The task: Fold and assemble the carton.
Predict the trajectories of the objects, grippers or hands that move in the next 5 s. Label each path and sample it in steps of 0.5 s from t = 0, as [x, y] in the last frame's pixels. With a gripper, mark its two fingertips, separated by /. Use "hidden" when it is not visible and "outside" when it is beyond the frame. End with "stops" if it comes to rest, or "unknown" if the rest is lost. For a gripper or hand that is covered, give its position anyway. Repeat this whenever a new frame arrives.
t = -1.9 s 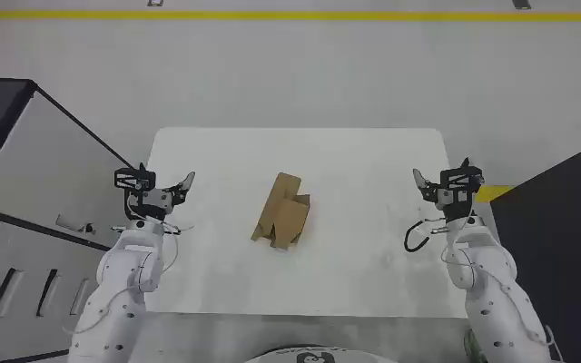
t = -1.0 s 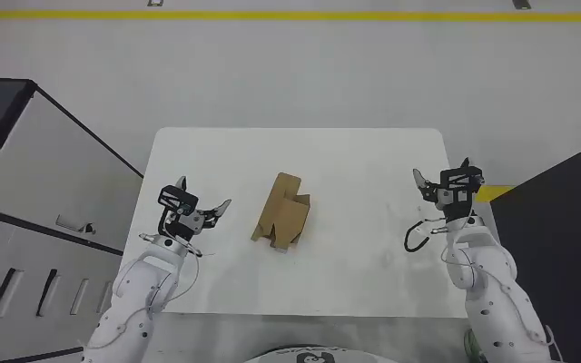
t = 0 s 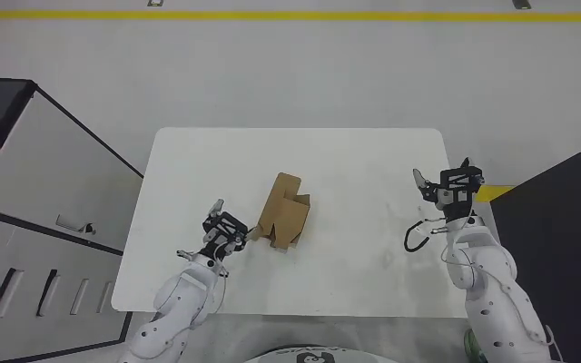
robot's left gripper: [215, 200]/[256, 230] [222, 202]/[260, 233] [231, 205]/[262, 241] [241, 208]/[270, 246] [247, 212]/[270, 242] [257, 220]/[271, 239] [260, 218]/[275, 236] [262, 218]/[274, 232] [268, 221]/[269, 222] [264, 217]/[265, 217] [265, 216]/[265, 217]

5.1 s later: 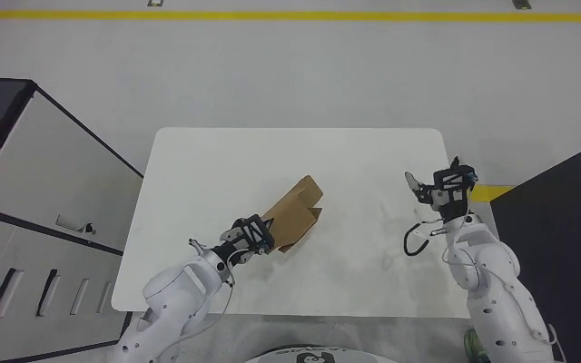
brown cardboard carton: [290, 216] [301, 227] [306, 230] [312, 235] [318, 239] [320, 238] [320, 233] [323, 236] [324, 237] stops
robot's left gripper: [268, 217]/[268, 218] [277, 224]/[277, 225] [282, 226]/[282, 227] [287, 228]/[288, 229] [293, 230]/[293, 231] [296, 228]/[296, 228] [296, 224]/[297, 224] [299, 226]/[300, 226] [301, 225]/[301, 226] [301, 224]/[301, 225] [293, 204]/[306, 244]
robot's right gripper: [401, 175]/[458, 161] [389, 205]/[421, 167] [378, 227]/[395, 185] [373, 221]/[374, 193] [372, 217]/[356, 209] [374, 215]/[353, 216] [371, 219]/[350, 223] [356, 226]/[344, 228] [341, 232]/[337, 232] stops

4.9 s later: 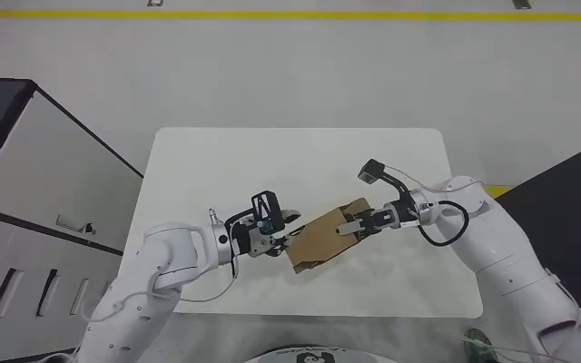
brown cardboard carton: [327, 236] [331, 231] [337, 225] [348, 210] [340, 202] [334, 207] [330, 208] [327, 206] [326, 208] [336, 209] [336, 220]
robot's left gripper: [298, 212]/[306, 237] [272, 184]/[296, 248] [251, 187]/[279, 242] [273, 217]/[273, 217] [295, 228]/[295, 229] [303, 224]/[303, 225] [311, 230]/[312, 231] [319, 236]/[320, 237] [325, 237]/[325, 237] [302, 222]/[303, 222] [301, 219]/[301, 220]
robot's right gripper: [336, 233]/[336, 233] [340, 228]/[340, 228] [349, 219]/[349, 220] [365, 203]/[365, 204] [355, 197]/[355, 198] [349, 202]/[349, 202] [343, 201]/[343, 201] [337, 197]/[337, 198] [335, 199]/[335, 200] [350, 202]/[350, 202] [350, 214]/[350, 214]

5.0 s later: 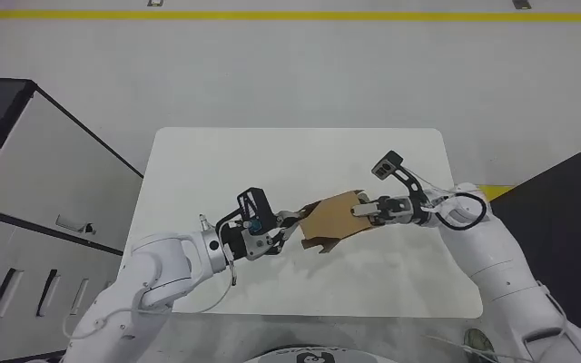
brown cardboard carton: [336, 220] [336, 222] [336, 223] [335, 226] [332, 230] [330, 234] [328, 239] [327, 243] [335, 230] [339, 220] [338, 218]
robot's left gripper: [301, 219]/[301, 220] [303, 220]/[303, 221] [304, 220]/[304, 221] [307, 225]/[307, 226] [302, 221]/[303, 221] [297, 217]/[298, 218] [294, 215]/[294, 215] [299, 219]/[299, 220] [295, 212]/[295, 212] [272, 212]/[272, 213] [298, 229]/[298, 230]
robot's right gripper: [350, 214]/[350, 214] [349, 217]/[349, 217] [351, 217]/[350, 217] [350, 219]/[350, 219] [347, 223]/[347, 223] [345, 231]/[344, 231] [345, 235]/[345, 235] [343, 241]/[343, 242] [352, 229]/[351, 229] [363, 213]/[363, 214] [359, 217]/[359, 217]

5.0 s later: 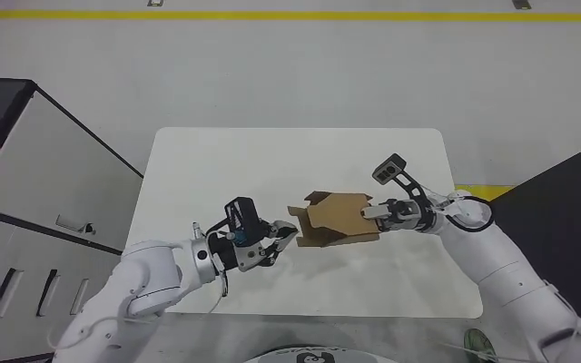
robot's left gripper: [298, 229]/[298, 230] [310, 234]/[310, 235] [318, 238]/[318, 239] [322, 241]/[322, 242] [321, 237]/[321, 238] [310, 228]/[310, 229] [314, 237]/[314, 238] [316, 237]/[316, 237] [312, 231]/[312, 231] [302, 223]/[302, 223] [320, 234]/[320, 235]
robot's right gripper: [359, 217]/[359, 217] [354, 218]/[353, 218] [350, 219]/[349, 220] [346, 222]/[346, 223] [347, 220]/[347, 220] [357, 207]/[357, 208] [354, 200]/[354, 200] [349, 214]/[348, 214] [349, 215]/[349, 215] [347, 221]/[347, 221] [340, 225]/[340, 226]

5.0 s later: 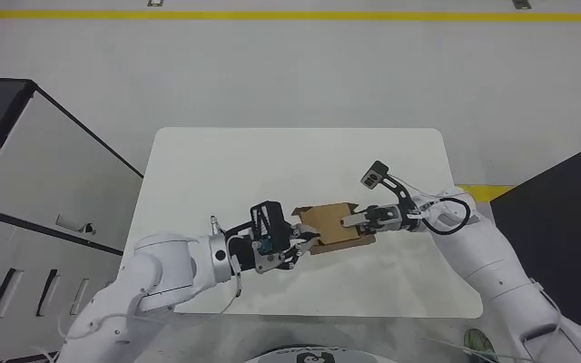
brown cardboard carton: [334, 228] [337, 219] [338, 213] [338, 218] [337, 223] [336, 224] [335, 225] [333, 225] [338, 221] [341, 218] [342, 216]
robot's left gripper: [320, 234]/[320, 235] [324, 226]/[324, 227] [315, 234]/[315, 235] [322, 236]/[322, 237] [321, 236]/[321, 237] [324, 241]/[324, 242] [321, 235]/[321, 236] [325, 236]/[326, 237] [304, 216]/[305, 217] [296, 210]/[296, 210] [286, 197]/[286, 197]
robot's right gripper: [340, 225]/[340, 226] [345, 220]/[345, 220] [351, 208]/[350, 208] [350, 216]/[350, 217] [351, 221]/[350, 221] [349, 222]/[348, 222] [347, 222]/[346, 222] [346, 221]/[346, 221] [351, 217]/[350, 217] [353, 214]/[352, 214] [355, 206]/[355, 207]

